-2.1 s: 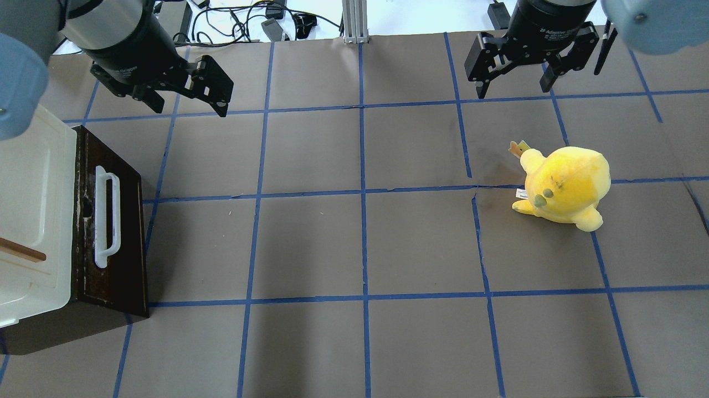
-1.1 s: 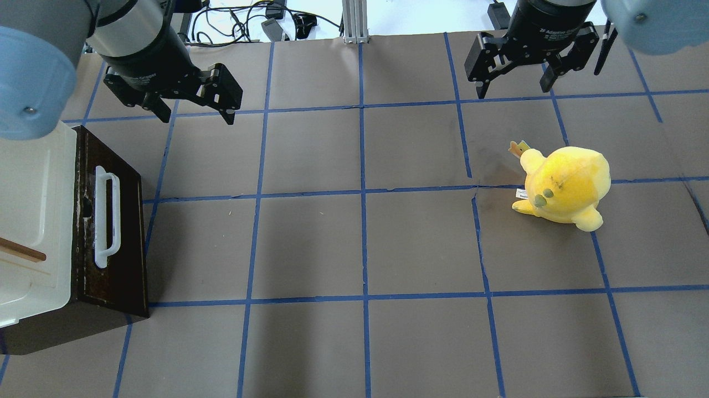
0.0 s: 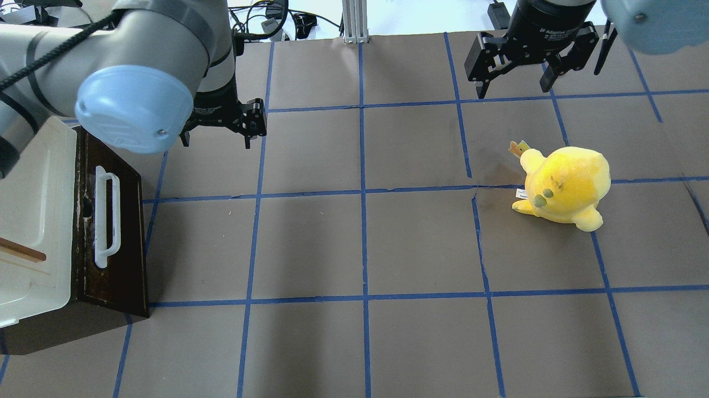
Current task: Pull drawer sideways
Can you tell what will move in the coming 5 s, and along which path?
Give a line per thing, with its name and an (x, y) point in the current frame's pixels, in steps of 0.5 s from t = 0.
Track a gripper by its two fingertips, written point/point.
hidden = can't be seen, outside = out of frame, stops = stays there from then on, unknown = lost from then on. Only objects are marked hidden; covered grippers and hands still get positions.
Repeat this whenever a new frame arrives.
robot's left gripper: (190, 142)/(246, 143) (153, 185)/(205, 195) (125, 190)/(170, 209) (118, 191)/(159, 214) (107, 182)/(144, 209) (100, 187)/(135, 213) (99, 193)/(129, 215) (101, 198)/(124, 215) (101, 201)/(119, 214) stops

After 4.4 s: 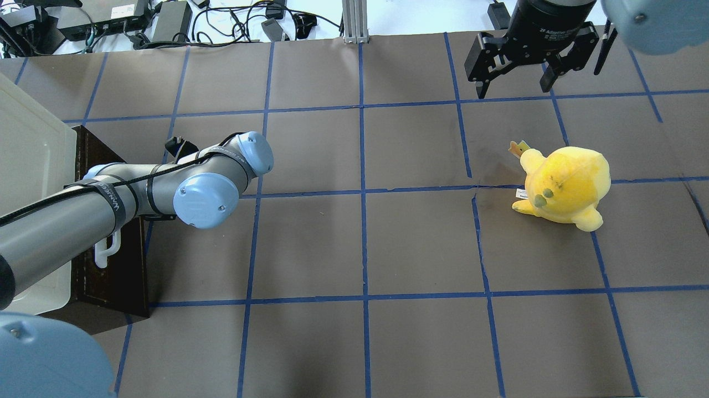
dark wooden drawer with white handle: (67, 223) (67, 223) (67, 223) (67, 223) (67, 223) (67, 223) (73, 220) (85, 216) (99, 214) (114, 212) (127, 212)
robot's left gripper: (102, 202)/(118, 214) (103, 203)/(117, 213) (104, 203)/(116, 211) (103, 200)/(115, 209) (104, 201)/(114, 208) (105, 200)/(116, 208) (109, 198)/(119, 206) (121, 188)/(131, 196) (136, 184)/(146, 191) (154, 183)/(163, 191) (170, 183)/(179, 191)

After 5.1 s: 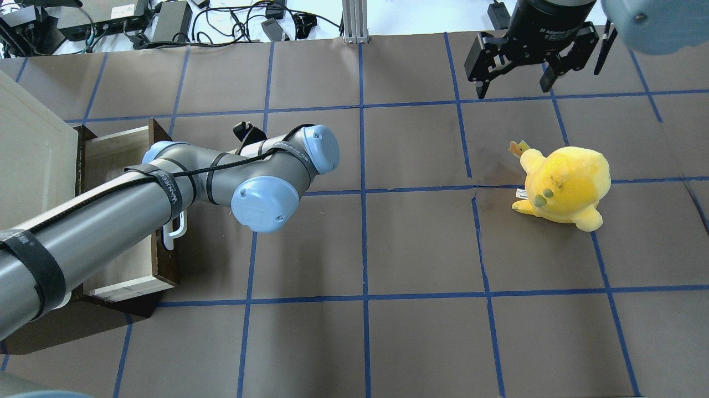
robot's left gripper: (172, 183)/(180, 191) (174, 183)/(185, 193) (172, 185)/(181, 193) (170, 185)/(179, 193) (167, 183)/(182, 195) (165, 174)/(195, 197) (191, 178)/(232, 200) (231, 183)/(280, 194) (214, 146)/(272, 150) (184, 133)/(245, 129) (178, 132)/(239, 127)

